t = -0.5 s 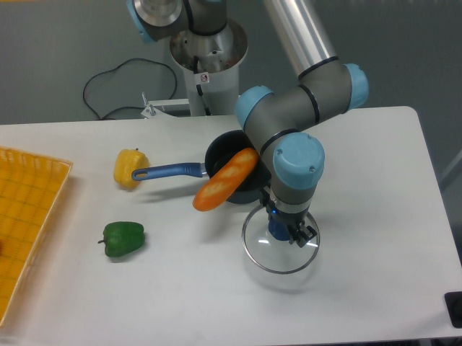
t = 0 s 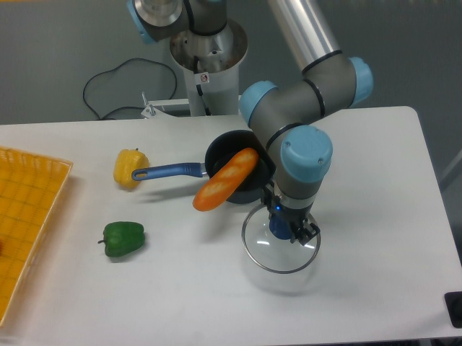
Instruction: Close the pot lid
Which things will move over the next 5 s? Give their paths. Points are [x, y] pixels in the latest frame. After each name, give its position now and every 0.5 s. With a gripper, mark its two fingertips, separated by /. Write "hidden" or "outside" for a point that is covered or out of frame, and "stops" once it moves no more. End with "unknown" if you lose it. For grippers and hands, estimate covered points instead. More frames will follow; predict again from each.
glass lid with blue knob: [281, 239] [278, 233] [276, 228] [267, 219] [262, 203] [253, 187] [243, 171] [239, 166] [236, 163] stops
gripper: [291, 238]/[276, 221] [294, 236]/[277, 219] [290, 228]/[273, 212] [281, 218]/[264, 202] [275, 202]/[259, 184] [269, 182]/[254, 164] [256, 171]/[243, 153] [249, 167]/[237, 149] [248, 165]/[237, 146] [247, 162]/[236, 144] [248, 161]/[237, 143]

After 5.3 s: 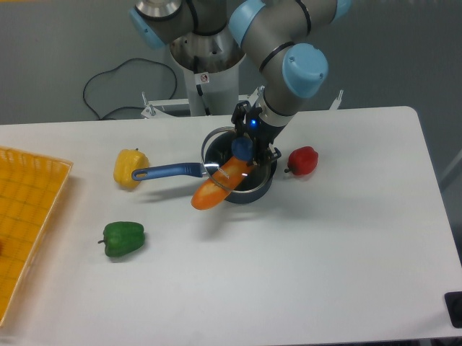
gripper: [248, 161]/[237, 143] [249, 161]/[238, 143] [249, 161]/[239, 142] [249, 162]/[239, 143] [250, 160]/[240, 141] [249, 160]/[240, 142] [251, 162]/[241, 142] [253, 164]/[241, 139] [260, 165]/[244, 134] [268, 163]/[251, 130] [282, 169]/[263, 134]

